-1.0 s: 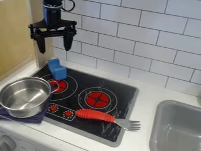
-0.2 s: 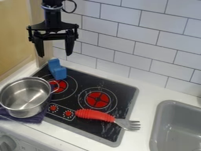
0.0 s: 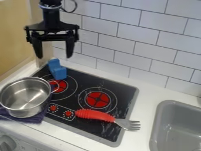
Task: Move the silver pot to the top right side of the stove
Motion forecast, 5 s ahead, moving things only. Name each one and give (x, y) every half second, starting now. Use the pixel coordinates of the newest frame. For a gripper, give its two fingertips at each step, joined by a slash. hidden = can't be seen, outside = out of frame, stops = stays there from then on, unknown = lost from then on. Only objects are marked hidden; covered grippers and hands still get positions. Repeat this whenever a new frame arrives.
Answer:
silver pot: (25, 97) (25, 97) (25, 97) (26, 98) (26, 100) (28, 101) (33, 95) (57, 78) (90, 70) (114, 74) (127, 81)
black robot gripper: (40, 58)/(69, 58) (39, 78)/(71, 78) (38, 98)/(73, 99) (41, 102)/(69, 103) (44, 105)/(65, 106) (49, 109)/(59, 109) (54, 101)/(61, 102) (77, 86)/(83, 88) (107, 80)/(112, 81) (129, 83)/(135, 85) (140, 91)/(146, 93)

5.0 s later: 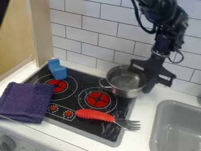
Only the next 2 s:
silver pot: (127, 81) (126, 85) (123, 89) (123, 91) (123, 91)
black robot gripper: (140, 91)/(146, 93) (140, 95)/(145, 96) (137, 100)/(142, 102) (132, 99)/(145, 104) (127, 88)/(149, 96)

